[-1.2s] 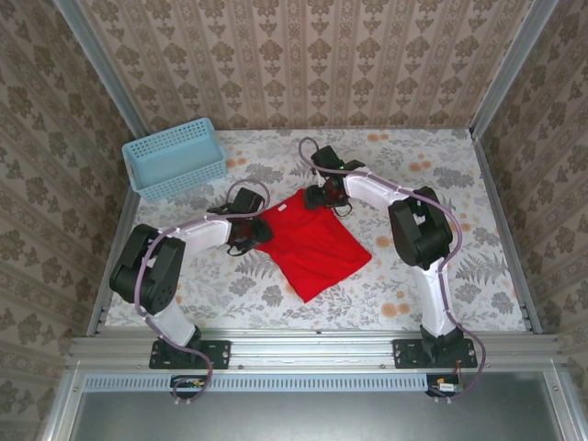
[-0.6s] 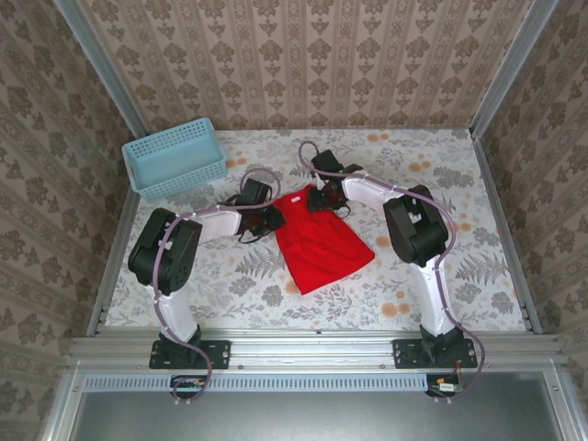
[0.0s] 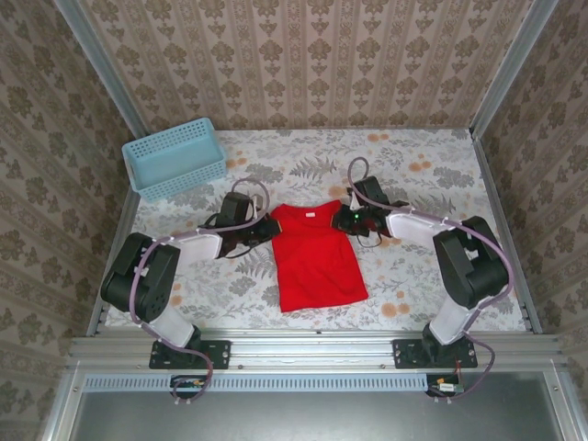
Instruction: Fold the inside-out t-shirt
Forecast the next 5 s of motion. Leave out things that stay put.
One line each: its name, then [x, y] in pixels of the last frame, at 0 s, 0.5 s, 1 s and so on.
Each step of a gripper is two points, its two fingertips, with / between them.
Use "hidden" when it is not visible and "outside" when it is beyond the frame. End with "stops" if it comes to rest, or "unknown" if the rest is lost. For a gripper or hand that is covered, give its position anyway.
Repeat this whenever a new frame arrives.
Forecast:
red t-shirt: [315, 257] [311, 222] [314, 212] [319, 220] [324, 232] [325, 235] [324, 235] [324, 235] [324, 236] [339, 224] [363, 205]
robot's left gripper: [278, 229]/[279, 228] [278, 189]/[279, 189] [281, 184]/[282, 184] [292, 234]/[293, 234] [291, 224]/[292, 223] [275, 229]/[285, 226] [281, 220]/[292, 218] [271, 223]/[282, 220] [283, 235]/[294, 233] [260, 230]/[279, 226] [210, 229]/[237, 220]
robot's right gripper: [333, 224]/[335, 225] [331, 187]/[333, 187] [334, 177]/[336, 177] [345, 227]/[347, 227] [352, 225]/[354, 225] [348, 219]/[363, 222] [349, 211]/[362, 213] [351, 213]/[367, 216] [338, 235]/[354, 235] [338, 238]/[361, 238] [324, 236]/[348, 234]

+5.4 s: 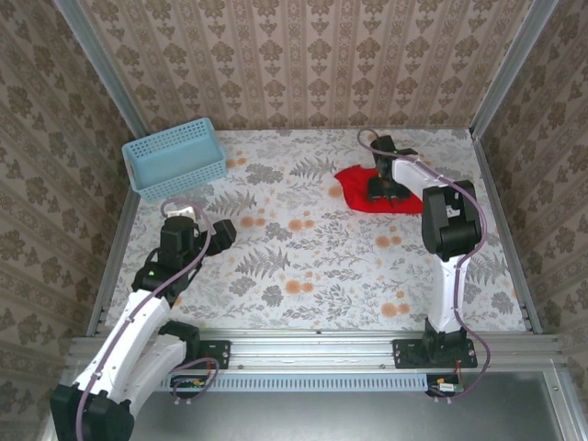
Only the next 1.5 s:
red t-shirt: [382, 189] [404, 178] [421, 169] [422, 169]
robot's left gripper: [200, 235]/[227, 225] [196, 238]/[224, 227] [175, 230]/[207, 216] [152, 231]/[184, 221]
robot's right gripper: [376, 198]/[398, 196] [414, 178]/[440, 176] [408, 180]/[441, 179] [405, 219]/[438, 224]

